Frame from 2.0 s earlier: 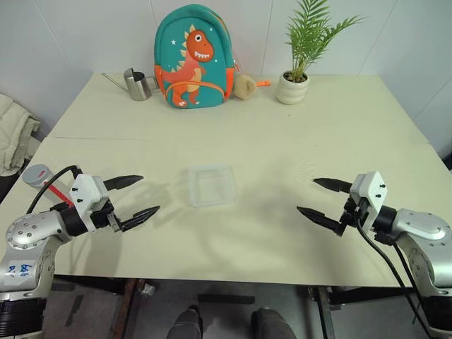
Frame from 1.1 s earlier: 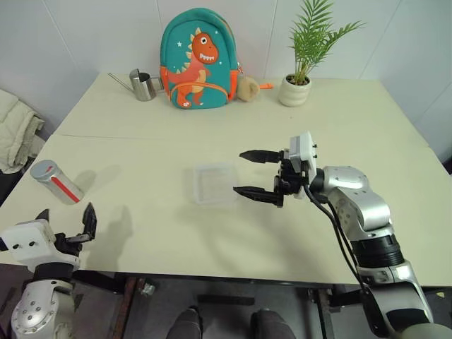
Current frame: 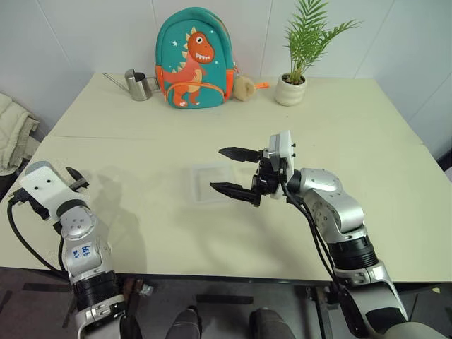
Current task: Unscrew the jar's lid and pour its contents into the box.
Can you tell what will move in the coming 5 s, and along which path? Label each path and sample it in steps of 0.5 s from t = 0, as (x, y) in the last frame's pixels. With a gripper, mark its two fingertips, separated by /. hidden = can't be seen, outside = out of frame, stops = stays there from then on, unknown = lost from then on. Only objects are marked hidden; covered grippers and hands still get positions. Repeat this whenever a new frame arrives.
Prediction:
silver jar with red stripe: (54, 186) (52, 181) (51, 176) (84, 148) (172, 186) (186, 185) (186, 185) (189, 184) (189, 188) (189, 189) (189, 182)
grey lid with red arrow: (39, 171) (38, 165) (37, 160) (75, 131) (169, 169) (182, 167) (182, 167) (184, 165) (185, 169) (185, 170) (184, 163)
left gripper: (30, 182)/(66, 167) (29, 175)/(61, 163) (27, 169)/(57, 160) (68, 142)/(96, 138) (173, 169)/(187, 184) (187, 169)/(199, 186) (188, 169)/(200, 186) (191, 169)/(203, 186) (195, 172)/(206, 189) (197, 173)/(206, 191) (193, 166)/(203, 185)
right gripper: (218, 151)/(210, 184) (223, 153)/(213, 185) (227, 155)/(217, 185) (234, 153)/(222, 182) (211, 152)/(199, 184) (194, 154)/(179, 182) (188, 152)/(173, 179) (184, 150)/(175, 174) (181, 147)/(177, 177) (181, 143)/(177, 178) (181, 143)/(172, 177)

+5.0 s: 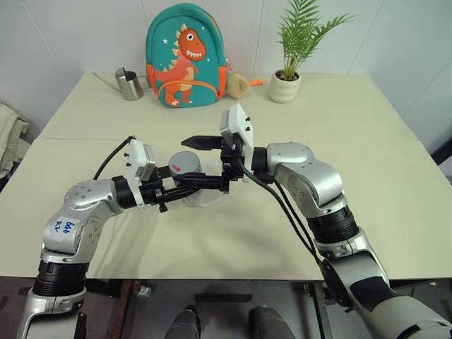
silver jar with red stripe: (189, 182) (188, 181) (188, 181) (194, 200) (186, 192) (188, 190) (190, 189) (190, 188) (189, 188) (189, 188) (186, 183)
grey lid with red arrow: (184, 163) (184, 162) (184, 162) (190, 181) (181, 173) (184, 171) (186, 169) (185, 169) (185, 168) (185, 168) (182, 164)
left gripper: (193, 166)/(203, 185) (192, 165)/(202, 184) (193, 165)/(203, 184) (207, 184)/(211, 206) (197, 177)/(204, 197) (197, 175)/(206, 194) (198, 172)/(208, 191) (197, 172)/(207, 191) (197, 172)/(207, 191) (197, 172)/(207, 191) (193, 168)/(203, 186)
right gripper: (181, 143)/(172, 177) (178, 142)/(168, 176) (176, 148)/(169, 173) (178, 166)/(187, 197) (182, 150)/(188, 189) (174, 147)/(173, 185) (168, 144)/(163, 182) (169, 146)/(164, 184) (171, 148)/(165, 185) (172, 148)/(166, 184) (184, 143)/(179, 178)

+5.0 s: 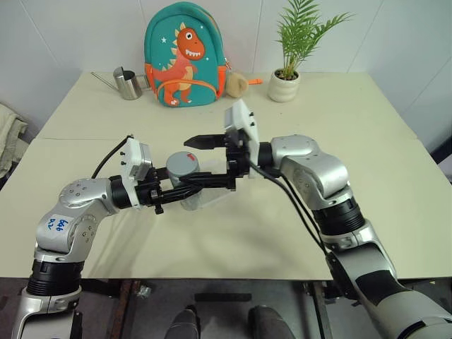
grey lid with red arrow: (182, 164) (183, 168) (184, 168) (184, 168) (184, 167) (184, 166) (184, 167) (184, 167) (184, 168) (184, 167) (201, 111)
right gripper: (184, 143)/(179, 178) (222, 131)/(217, 163) (170, 142)/(165, 181) (170, 143)/(162, 179) (175, 145)/(170, 179) (184, 145)/(181, 179) (190, 148)/(186, 182) (201, 145)/(198, 177) (174, 151)/(169, 185) (170, 154)/(167, 178) (191, 101)/(186, 112)

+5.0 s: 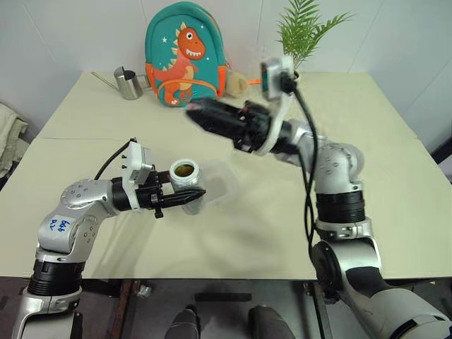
silver jar with red stripe: (188, 187) (179, 184) (177, 176) (184, 153) (193, 141) (197, 138) (169, 138) (116, 141) (84, 155) (82, 160) (79, 165)
grey lid with red arrow: (201, 111) (274, 163) (278, 177) (280, 179) (281, 179) (282, 179) (281, 178) (279, 177) (278, 177) (280, 177) (282, 178)
left gripper: (196, 172)/(206, 191) (189, 169)/(197, 188) (186, 161)/(194, 178) (189, 144)/(198, 157) (199, 140)/(207, 145) (208, 141)/(214, 140) (174, 140)/(185, 137) (109, 138)/(129, 135) (72, 155)/(96, 155) (74, 172)/(98, 183) (76, 188)/(100, 210)
right gripper: (191, 101)/(186, 112) (272, 153)/(261, 163) (279, 157)/(263, 170) (261, 164)/(256, 193) (257, 169)/(249, 196) (253, 169)/(244, 195) (251, 171)/(242, 196) (251, 172)/(243, 198) (256, 170)/(247, 196) (266, 163)/(257, 191) (277, 157)/(267, 186)

